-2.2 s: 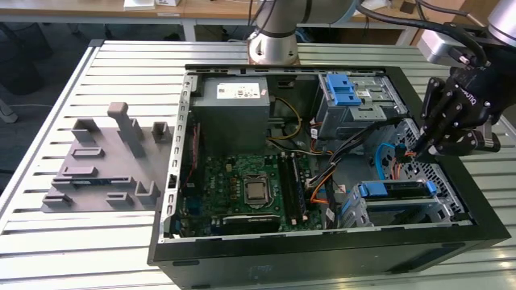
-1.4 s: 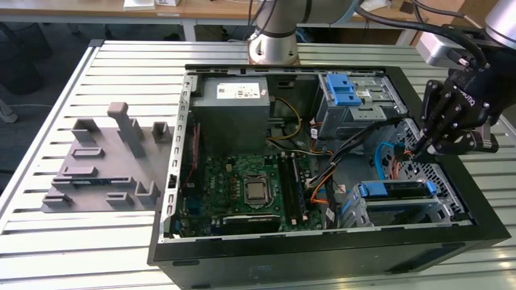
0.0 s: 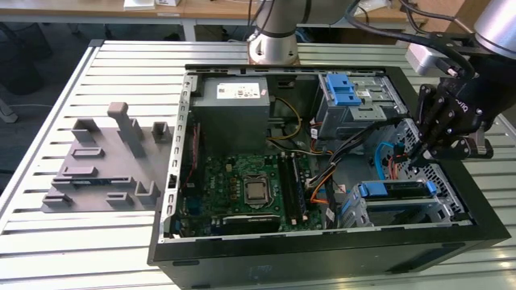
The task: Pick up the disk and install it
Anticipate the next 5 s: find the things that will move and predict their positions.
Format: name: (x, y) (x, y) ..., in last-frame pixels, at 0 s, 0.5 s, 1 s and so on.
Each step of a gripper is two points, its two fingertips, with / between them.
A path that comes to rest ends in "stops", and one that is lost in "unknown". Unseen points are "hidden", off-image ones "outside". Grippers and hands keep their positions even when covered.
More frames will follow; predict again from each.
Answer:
gripper: (414, 159)/(415, 163) (412, 160)/(414, 164) (412, 162)/(413, 166) (410, 163)/(412, 166) (411, 163)/(413, 167) (412, 166)/(414, 169) (411, 168)/(413, 172) (409, 169)/(411, 173) (409, 171)/(411, 175) stops

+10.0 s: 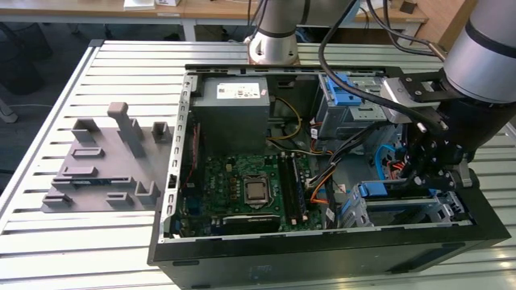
gripper: (405, 177)/(409, 185) (406, 176)/(410, 184) (408, 179)/(409, 180) (409, 179)/(409, 179) (409, 178)/(410, 178) (410, 177)/(410, 177) (411, 176)/(411, 176) (406, 176)/(406, 176) (403, 176)/(403, 176) stops

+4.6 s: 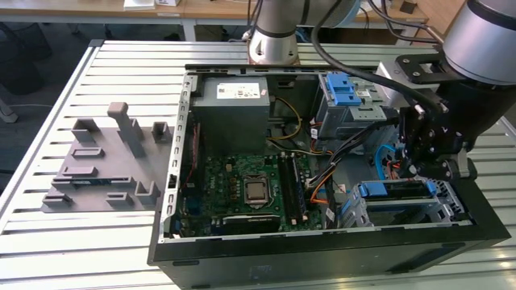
gripper: (403, 174)/(403, 174) (404, 171)/(404, 172) (406, 168)/(406, 169) (407, 165)/(407, 165) (405, 162)/(405, 162) (403, 159)/(404, 159) (401, 154)/(401, 154) (398, 147)/(398, 148) (395, 144)/(399, 152) (393, 143)/(399, 155) (392, 145)/(397, 157)

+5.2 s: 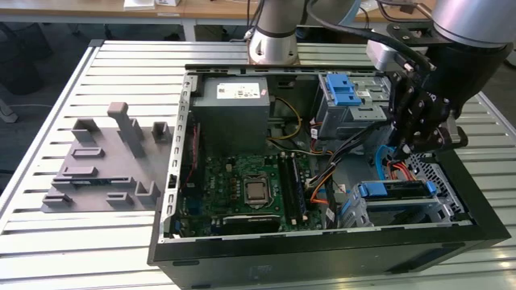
gripper: (391, 146)/(397, 157) (392, 151)/(394, 154) (391, 150)/(392, 153) (389, 150)/(391, 154) (389, 155)/(391, 159) (391, 158)/(392, 162) (392, 162)/(394, 166) (392, 165)/(394, 168) (393, 168)/(395, 172) (394, 172)/(396, 175) (396, 176)/(398, 180)

